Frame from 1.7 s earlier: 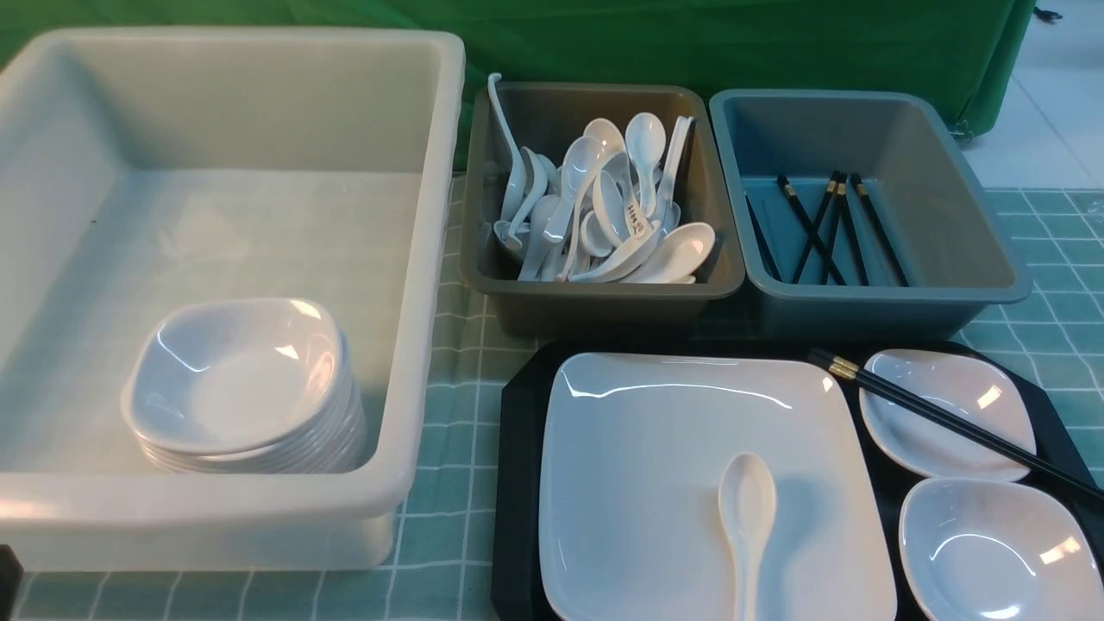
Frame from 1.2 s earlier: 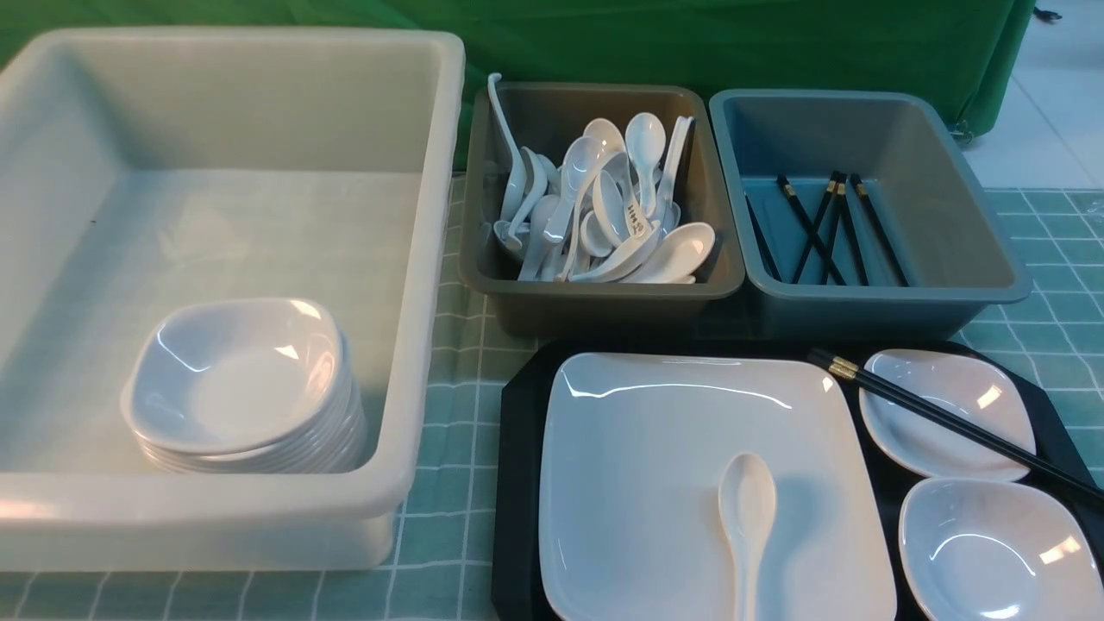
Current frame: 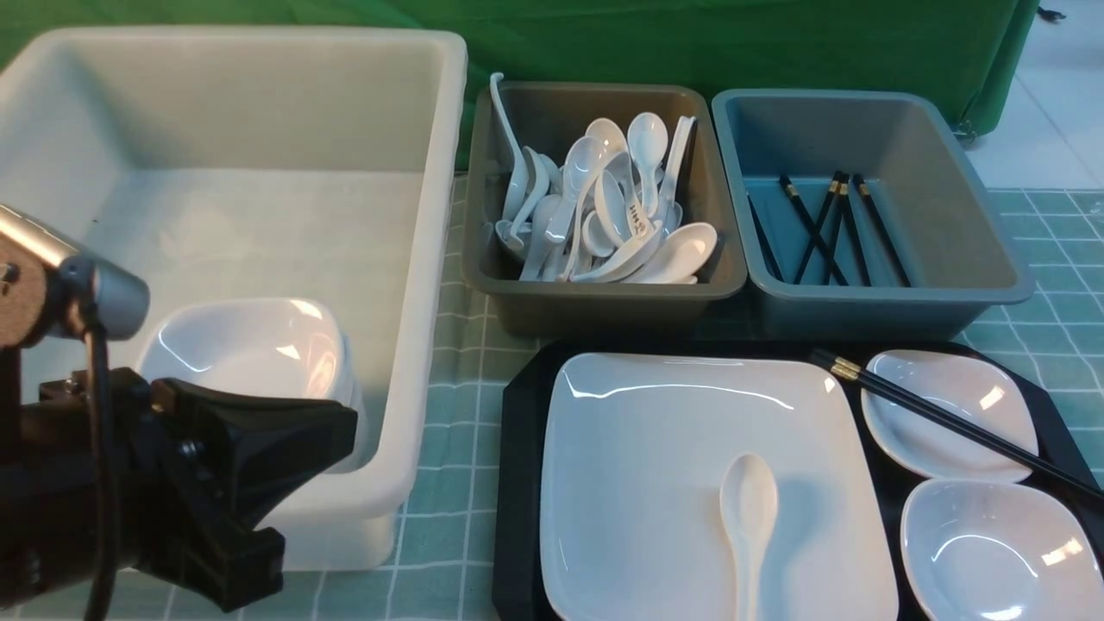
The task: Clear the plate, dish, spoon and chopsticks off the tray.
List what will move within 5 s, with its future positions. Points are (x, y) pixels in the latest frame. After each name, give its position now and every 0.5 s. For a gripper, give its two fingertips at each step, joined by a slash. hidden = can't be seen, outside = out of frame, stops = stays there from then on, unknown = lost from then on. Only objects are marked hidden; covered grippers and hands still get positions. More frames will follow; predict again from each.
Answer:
pair of black chopsticks: (961, 430) (961, 430) (961, 430) (959, 417) (975, 410) (959, 342) (876, 114) (788, 233) (779, 232) stops
robot's left gripper: (337, 427)/(340, 428) (325, 445)/(328, 447) (253, 441)/(256, 444) (253, 441)/(256, 444) (256, 439)/(258, 442) (212, 358)/(215, 361) (156, 278)/(159, 281) (171, 302)/(175, 305) (221, 392)/(224, 395) (222, 394)/(225, 397) (226, 401)/(229, 405)
robot's right gripper: outside (1038, 403)/(1055, 393) (946, 442)/(991, 415) (920, 437)/(960, 407) (938, 434)/(948, 425) (907, 347)/(913, 334) (845, 67)/(858, 68) (832, 153)/(879, 151) (989, 333)/(1025, 323) (909, 610)/(959, 565) outside/(960, 582)

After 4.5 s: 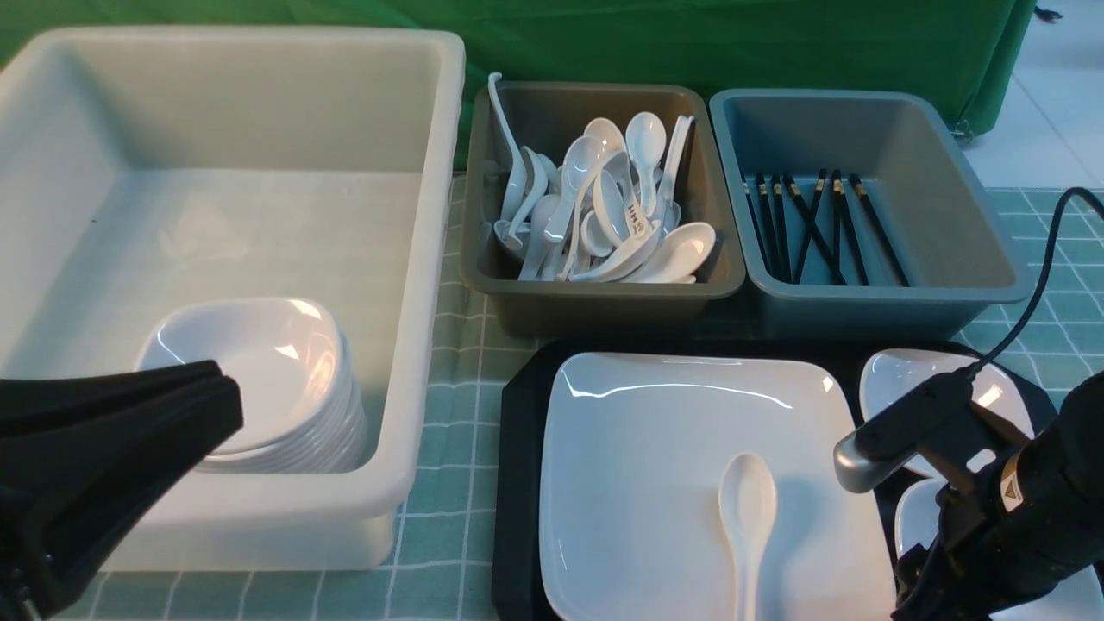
small white dish: (1000, 555) (1002, 555) (1009, 541) (653, 343) (306, 314) (240, 354) (234, 366) stops
small white dish: (947, 416) (947, 416) (941, 409) (940, 407) (940, 407) (940, 407) (940, 407) (940, 407) (940, 407) (940, 404) (992, 419)
robot's left gripper: (222, 394)/(225, 397) (226, 401)/(229, 405) (228, 406)/(231, 409) (3, 326)/(7, 329) outside outside outside outside (0, 402)/(4, 406) stops
robot's right gripper: (909, 610)/(959, 565) outside/(960, 582) outside (770, 363)/(778, 355) (220, 379)/(222, 366) (228, 437)/(228, 376) (455, 233)/(474, 177) (931, 460)/(969, 410) (908, 482)/(943, 434) (894, 470)/(914, 432) (948, 457)/(952, 451)

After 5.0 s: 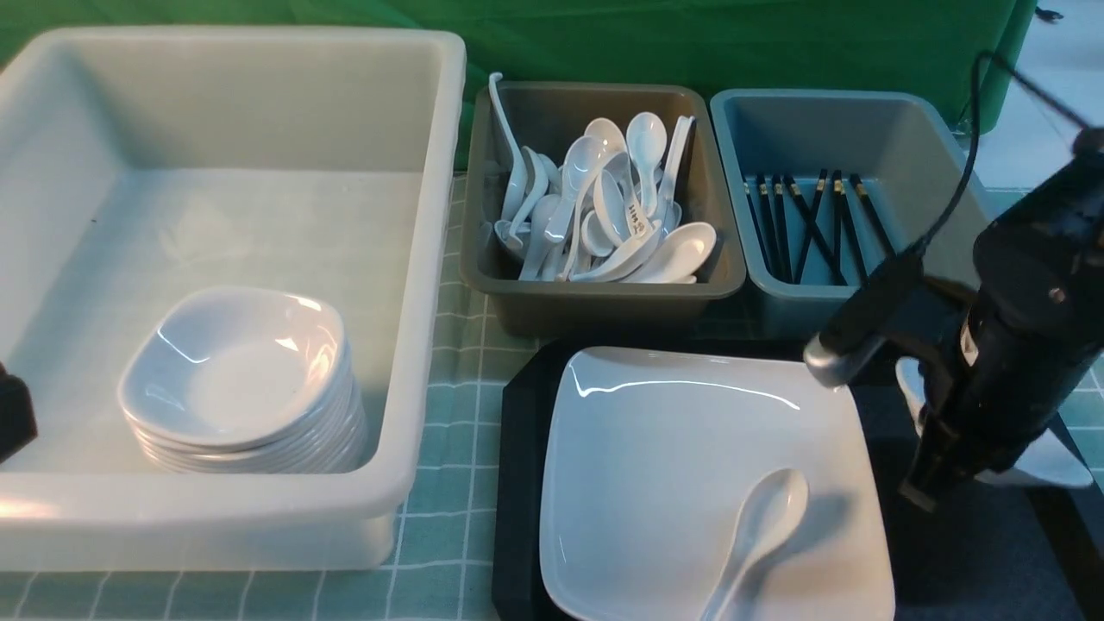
small white dish: (992, 419) (565, 363) (225, 322) (229, 344) (231, 357) stops
white spoon: (754, 543) (754, 543) (754, 543) (754, 543) (754, 543) (754, 543) (756, 545) (753, 435) (738, 156) (650, 134) (543, 176)
robot's left gripper: outside/(1, 404) outside outside outside (313, 444)/(315, 446) (689, 557)/(690, 558) (697, 576)/outside (710, 595)/(721, 606) (717, 220)/(729, 228) (574, 130)/(614, 144) (663, 243)/(675, 258)
robot's right gripper: (948, 457)/(952, 451) (369, 290)/(370, 277) (241, 387)/(241, 375) (291, 432)/(298, 331) (661, 223)/(664, 219) outside outside outside outside outside outside

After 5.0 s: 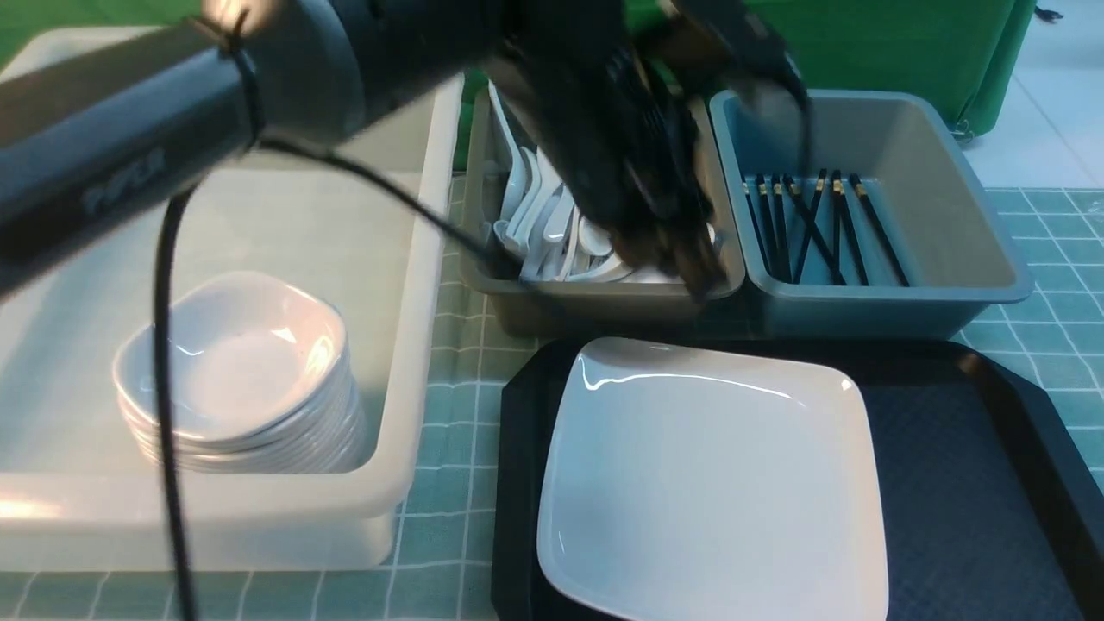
white square plate: (714, 485) (714, 485) (714, 485) (714, 485) (730, 481) (738, 511) (756, 266) (371, 48) (214, 169) (238, 197) (245, 215)
robot's left gripper: (663, 243)/(675, 258) (610, 577)/(603, 617) (603, 547)/outside (583, 563)/(570, 593) (635, 586)/(632, 595) (674, 579)/(673, 585) (709, 374)/(709, 382) (317, 110)/(319, 116) (237, 179)/(240, 183) (281, 194)/(285, 200) (296, 204)/(326, 238)

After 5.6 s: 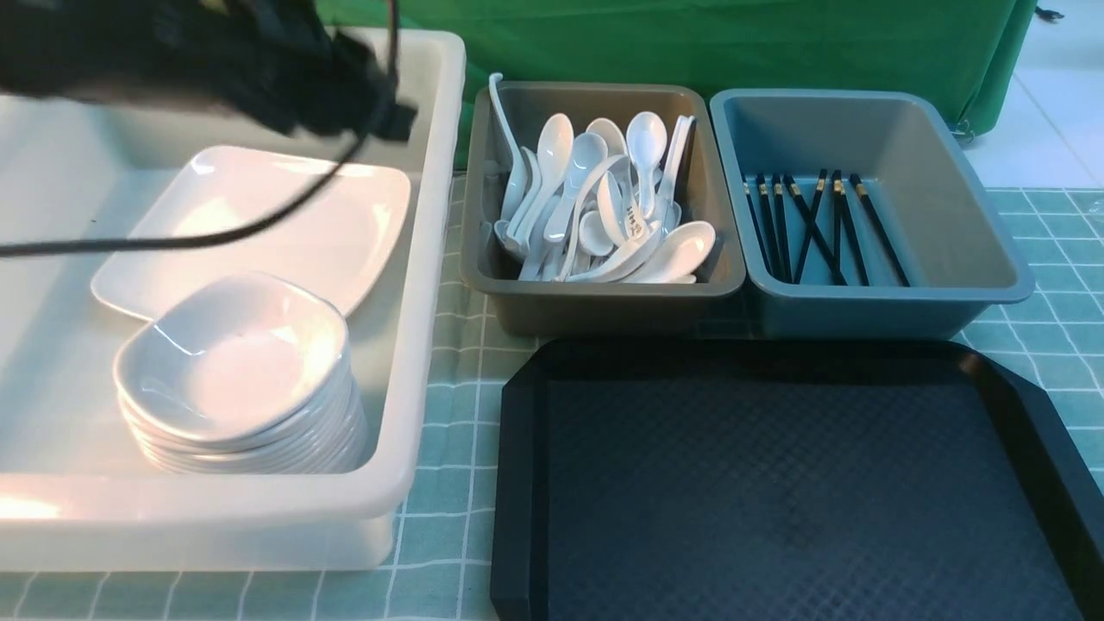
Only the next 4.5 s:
robot's left gripper: (369, 61)/(383, 68) (217, 259)/(219, 260) (243, 419)/(244, 421) (261, 556)/(263, 557) (263, 572)/(264, 573) (263, 573)/(264, 574) (235, 548)/(237, 549) (45, 571)/(48, 571) (37, 570)/(39, 570) (36, 569)/(38, 569)

